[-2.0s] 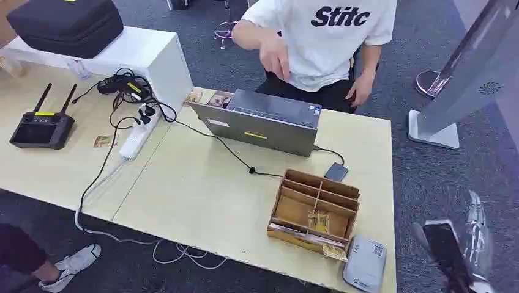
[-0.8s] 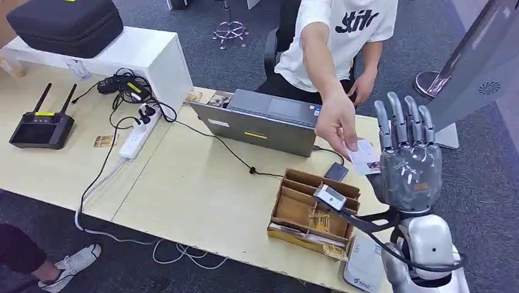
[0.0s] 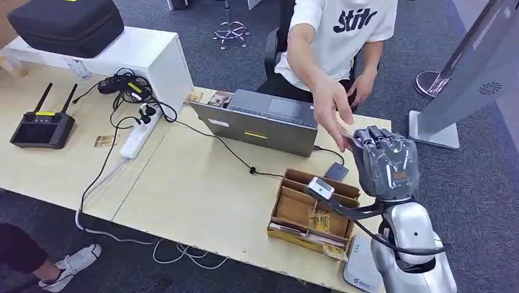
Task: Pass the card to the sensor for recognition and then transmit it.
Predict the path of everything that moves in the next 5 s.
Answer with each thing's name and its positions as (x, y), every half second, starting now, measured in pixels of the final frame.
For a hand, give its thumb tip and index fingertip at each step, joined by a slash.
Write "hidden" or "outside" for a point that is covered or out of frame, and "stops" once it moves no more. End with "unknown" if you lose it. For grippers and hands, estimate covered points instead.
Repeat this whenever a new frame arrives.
white ID card: (356, 141) (396, 198) (412, 245) (404, 246) (397, 246) (388, 239) (371, 197) (355, 156) (314, 124) (239, 107) (193, 96)
robot hand: (354, 146)/(358, 134) (391, 198)/(397, 190) (405, 247)/(414, 239) (398, 248)/(407, 240) (391, 249)/(400, 241) (383, 242)/(391, 233) (368, 201)/(373, 190) (354, 160)/(354, 146) (342, 147)/(347, 123) (337, 174)/(357, 129) (332, 218)/(358, 163)
human hand on the left: (351, 121)/(345, 147) (317, 11)/(317, 22) outside outside outside outside outside outside (306, 125)/(300, 128) (236, 106)/(230, 107) (216, 87)/(209, 88)
human hand on the right: (348, 95)/(353, 106) (349, 55)/(340, 76) outside outside outside outside outside outside (352, 84)/(356, 95) (350, 83)/(353, 95) (348, 85)/(352, 97)

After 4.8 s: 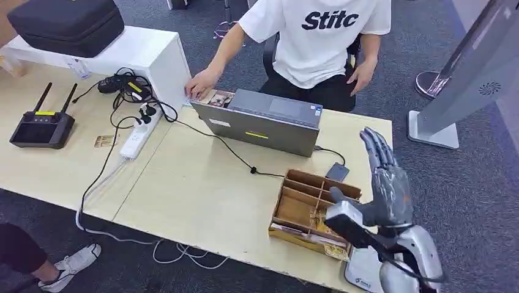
yellow card: (335, 252) (335, 252) hidden hidden hidden hidden (335, 252) (335, 252) hidden (340, 214) (335, 165)
robot hand: (333, 190)/(362, 133) (330, 261)/(352, 208) (295, 281)/(297, 226) (302, 279)/(301, 226) (310, 277)/(307, 226) (322, 271)/(319, 220) (333, 266)/(332, 215) (333, 259)/(332, 215) (335, 254)/(336, 232) (339, 225)/(342, 213) (337, 168)/(340, 155)
human hand on the left: (195, 96)/(188, 95) (247, 74)/(241, 78) outside outside (252, 71)/(249, 75) (258, 67)/(253, 70) (263, 63)/(258, 66) (264, 58)/(258, 62) (263, 56)/(258, 60) (265, 58)/(261, 64) (301, 91)/(288, 108)
human hand on the right: (348, 82)/(351, 95) (348, 91)/(354, 101) (354, 95)/(353, 104) (343, 82)/(342, 95) (332, 73)/(332, 88) (322, 75)/(321, 89) (311, 77)/(310, 90) (305, 77)/(303, 89) (303, 77)/(301, 89) (301, 78)/(300, 91) (306, 80)/(304, 92)

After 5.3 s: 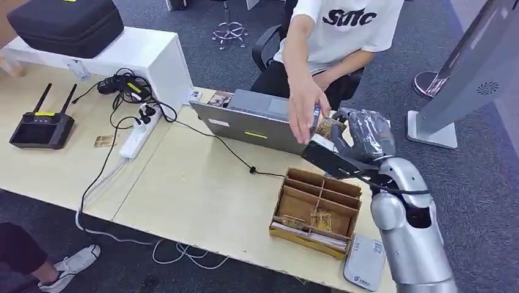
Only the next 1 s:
yellow card: (331, 129) (324, 103) (234, 79)
robot hand: (335, 130)/(337, 117) (324, 108)/(328, 96) (431, 87)/(461, 86)
human hand on the left: (328, 114)/(308, 140) (315, 105)/(302, 111) (238, 73)/(233, 76)

